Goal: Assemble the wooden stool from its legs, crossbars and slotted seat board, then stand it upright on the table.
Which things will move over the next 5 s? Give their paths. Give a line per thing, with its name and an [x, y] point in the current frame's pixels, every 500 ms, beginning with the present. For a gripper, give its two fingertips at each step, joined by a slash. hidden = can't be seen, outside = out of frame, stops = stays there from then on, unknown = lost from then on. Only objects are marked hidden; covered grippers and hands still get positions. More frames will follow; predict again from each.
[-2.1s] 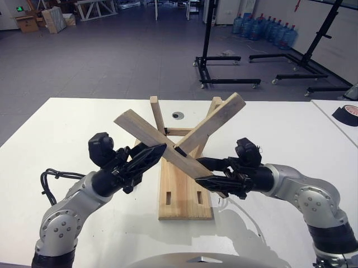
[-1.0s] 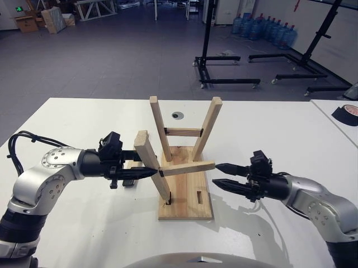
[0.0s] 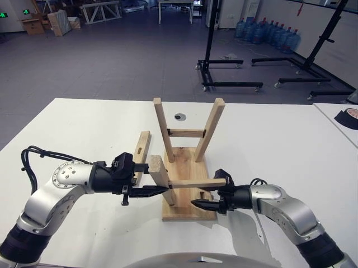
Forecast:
wooden leg with crossbar: [176, 180] [175, 188] [175, 188] [174, 188] [174, 188] [174, 188] [174, 188] [174, 188] [178, 189] [184, 191] [187, 192]
slotted wooden leg: [136, 158] [136, 158] [136, 158] [136, 158] [136, 158] [135, 155] [125, 134] [144, 137] [164, 152] [170, 160] [172, 163]
left gripper: [169, 189]/[164, 170] [161, 204]/[156, 187] [142, 175]/[131, 163] [143, 160]/[130, 158] [144, 155]/[133, 155] [141, 158]/[130, 157] [130, 141]/[118, 140] [146, 148]/[136, 143] [164, 166]/[156, 157] [168, 176]/[162, 165] [169, 180]/[164, 168]
right gripper: [191, 202]/[195, 185] [190, 199]/[197, 184] [202, 193]/[209, 181] [217, 188]/[224, 177] [211, 190]/[219, 180] [210, 191]/[218, 180] [211, 178]/[219, 168] [198, 153]/[202, 145] [184, 147]/[187, 139] [175, 153]/[182, 146] [172, 155]/[181, 147]

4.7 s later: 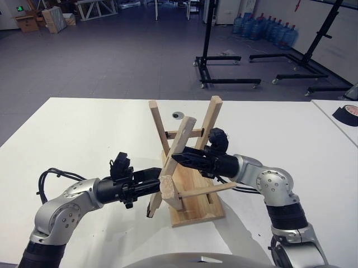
wooden leg with crossbar: [187, 192] [187, 192] [187, 192] [187, 192] [186, 192] [184, 192] [181, 192] [179, 191] [181, 188] [179, 186] [178, 186]
slotted wooden leg: [172, 164] [173, 162] [228, 140] [240, 156] [247, 167] [246, 170] [246, 175] [244, 175] [239, 170] [240, 173] [238, 174]
left gripper: [169, 180]/[164, 169] [169, 179]/[164, 167] [154, 152]/[149, 142] [153, 151]/[146, 142] [152, 150]/[144, 142] [151, 148]/[142, 140] [148, 145]/[139, 138] [145, 143]/[136, 136] [148, 146]/[139, 139] [149, 148]/[140, 140] [151, 149]/[142, 142]
right gripper: [171, 156]/[180, 148] [172, 155]/[181, 147] [225, 137]/[235, 131] [237, 159]/[245, 149] [243, 174]/[250, 160] [242, 178]/[245, 162] [242, 182]/[238, 165] [241, 183]/[235, 165] [236, 178]/[229, 162] [236, 183]/[229, 165] [233, 184]/[227, 166]

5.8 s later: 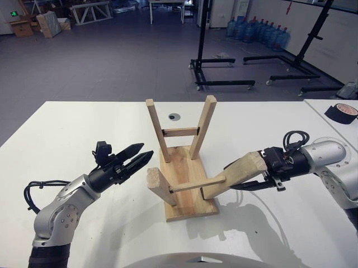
wooden leg with crossbar: [175, 185] [171, 184] [171, 183] [172, 186] [173, 187] [172, 181] [182, 174] [187, 170] [188, 169] stops
slotted wooden leg: [234, 175] [229, 174] [228, 171] [232, 175] [233, 176] [229, 170] [228, 155] [228, 148] [228, 146] stops
wooden seat board with two legs: [184, 163] [181, 162] [179, 163] [181, 163] [182, 163] [179, 160] [177, 154] [175, 151] stops
left gripper: [154, 151]/[144, 143] [159, 155]/[149, 146] [162, 160]/[152, 151] [162, 158]/[151, 150] [159, 161]/[148, 153] [155, 167]/[146, 157] [158, 167]/[146, 158] stops
right gripper: [229, 187]/[224, 169] [225, 185]/[219, 167] [224, 182]/[217, 165] [227, 196]/[223, 177] [228, 206]/[227, 186] [210, 209]/[213, 192] [211, 196]/[217, 181] [214, 197]/[219, 182] [210, 181]/[216, 166] [204, 160]/[212, 145] [198, 139]/[207, 125]

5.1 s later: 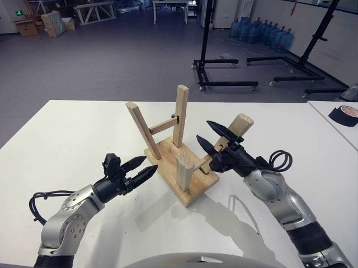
wooden leg with crossbar: [191, 168] [190, 168] [197, 166] [203, 166] [198, 166] [182, 167] [175, 166] [174, 166] [174, 165] [174, 161] [175, 155]
slotted wooden leg: [227, 143] [226, 143] [229, 139] [231, 137] [226, 139] [217, 142] [212, 143] [211, 143] [213, 145] [216, 144] [220, 143]
wooden seat board with two legs: [174, 150] [173, 150] [175, 148] [175, 147] [173, 148] [169, 149] [167, 149] [166, 149] [167, 148] [173, 145] [181, 140]
left gripper: [158, 165]/[147, 156] [163, 164]/[150, 154] [173, 174]/[162, 154] [187, 171]/[176, 147] [196, 175]/[184, 150] [195, 170]/[183, 147] [194, 165]/[181, 143] [194, 164]/[182, 142] [193, 164]/[182, 142] [190, 163]/[179, 142] [188, 162]/[176, 144]
right gripper: [196, 135]/[206, 121] [194, 138]/[203, 122] [210, 90]/[229, 72] [222, 98]/[236, 88] [212, 113]/[224, 104] [201, 126]/[211, 114] [196, 133]/[207, 119] [195, 137]/[205, 123] [197, 140]/[207, 125] [200, 141]/[208, 125] [205, 140]/[212, 123]

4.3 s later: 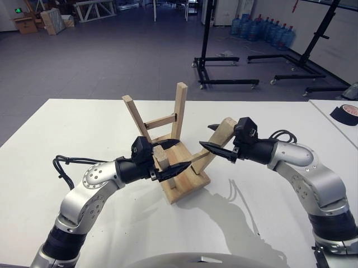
wooden leg with crossbar: [173, 164] [175, 157] [176, 155] [176, 155] [173, 155] [171, 154] [174, 153] [173, 151] [171, 150] [173, 150] [184, 154]
slotted wooden leg: [214, 145] [219, 143] [221, 143] [221, 143] [218, 144] [216, 144] [218, 143] [216, 141] [215, 139] [214, 138] [219, 136]
wooden seat board with two legs: [169, 147] [179, 141] [180, 141] [180, 141] [177, 141] [175, 141] [177, 140] [175, 139] stops
left gripper: [191, 162]/[180, 141] [189, 163]/[177, 144] [187, 159]/[175, 139] [187, 158]/[175, 138] [187, 158]/[174, 139] [186, 157]/[173, 138] [186, 149]/[172, 127] [184, 144]/[170, 123] [182, 139]/[168, 120] [155, 116]/[140, 100] [166, 131]/[152, 115]
right gripper: [199, 142]/[208, 126] [202, 140]/[210, 123] [211, 142]/[218, 125] [222, 106]/[231, 87] [207, 99]/[218, 83] [195, 99]/[207, 86] [222, 85]/[232, 79] [215, 91]/[225, 83] [208, 97]/[219, 87] [214, 88]/[227, 80] [205, 108]/[218, 101]

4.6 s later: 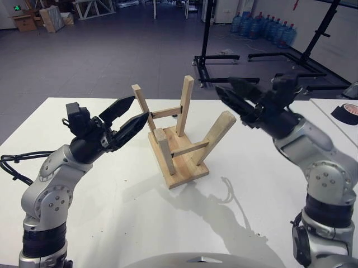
wooden leg with crossbar: [173, 150] [186, 155] [208, 154] [216, 152] [216, 152] [217, 150] [225, 144] [233, 150] [230, 158] [229, 155] [223, 148]
slotted wooden leg: [214, 137] [220, 135] [225, 128] [225, 126] [225, 126] [226, 125] [227, 126] [219, 139] [213, 161] [214, 167] [211, 169]
wooden seat board with two legs: [172, 136] [174, 139] [176, 141] [177, 141] [177, 141] [177, 140] [179, 143] [178, 167] [182, 185] [184, 182] [184, 176]
left gripper: [149, 112]/[135, 96] [170, 136]/[156, 120] [193, 149]/[180, 133] [182, 150]/[171, 131] [177, 151]/[166, 133] [179, 163]/[168, 144] [172, 152]/[161, 133] [147, 118]/[135, 95] [139, 103]/[123, 76] [142, 106]/[122, 78] [128, 108]/[107, 80]
right gripper: [215, 87]/[229, 78] [203, 113]/[216, 107] [197, 126]/[210, 119] [225, 123]/[233, 116] [212, 166]/[219, 156] [198, 168]/[208, 161] [204, 169]/[212, 162] [215, 182]/[221, 174] [222, 192]/[227, 184] [227, 186]/[230, 179] [231, 174]/[230, 168]

